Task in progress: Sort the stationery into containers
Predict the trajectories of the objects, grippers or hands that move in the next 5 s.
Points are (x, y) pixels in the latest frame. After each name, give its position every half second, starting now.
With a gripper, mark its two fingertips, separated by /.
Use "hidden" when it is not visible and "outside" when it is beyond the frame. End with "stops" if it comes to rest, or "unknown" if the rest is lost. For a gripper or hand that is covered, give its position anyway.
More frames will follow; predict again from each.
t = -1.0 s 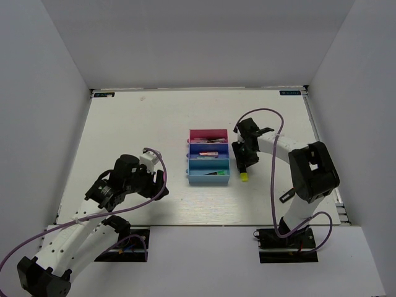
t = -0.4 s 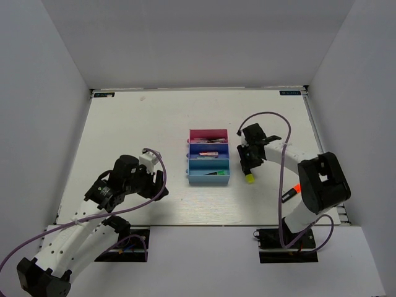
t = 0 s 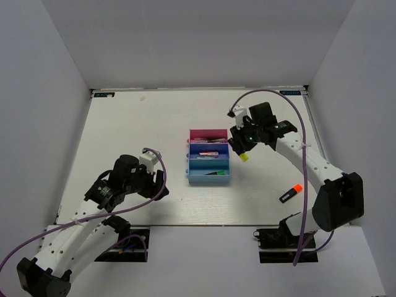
yellow-capped black highlighter: (238, 150) (217, 158) (215, 167) (212, 170) stops
orange-capped black highlighter: (291, 193) (291, 193) (291, 193) (291, 193) (291, 193) hidden (291, 193) (291, 193) (291, 192) (289, 188) (273, 171)
robot's left gripper: (157, 186)/(169, 191) (157, 187)/(168, 192) (157, 188)/(168, 193) (166, 186)/(166, 186) (194, 169)/(205, 183) (190, 171)/(202, 184) (169, 176)/(182, 191) (165, 178)/(178, 189) (165, 178)/(178, 188) stops
robot's right gripper: (234, 149)/(237, 146) (210, 160)/(210, 156) (216, 168)/(213, 161) (222, 153)/(222, 153) (281, 170)/(286, 166) (284, 192)/(285, 178) (294, 180)/(289, 167) (289, 202)/(284, 189) (286, 195)/(283, 185) (285, 192)/(283, 188) (269, 173)/(267, 169)

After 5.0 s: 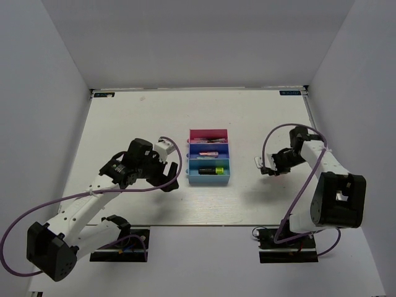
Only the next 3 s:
orange-capped black highlighter: (274, 171) (246, 150) (222, 153) (212, 160) (212, 169) (210, 171) (210, 171)
robot's left gripper: (164, 176)/(178, 186) (165, 176)/(178, 185) (164, 174)/(178, 183) (164, 174)/(177, 184) (164, 174)/(177, 183) (164, 174)/(176, 182) (154, 167)/(171, 172)
robot's right gripper: (269, 173)/(267, 169) (239, 150)/(237, 146) (214, 158)/(211, 154) (205, 163)/(203, 159) (207, 171)/(206, 166) (205, 161)/(205, 161) (223, 122)/(237, 108)

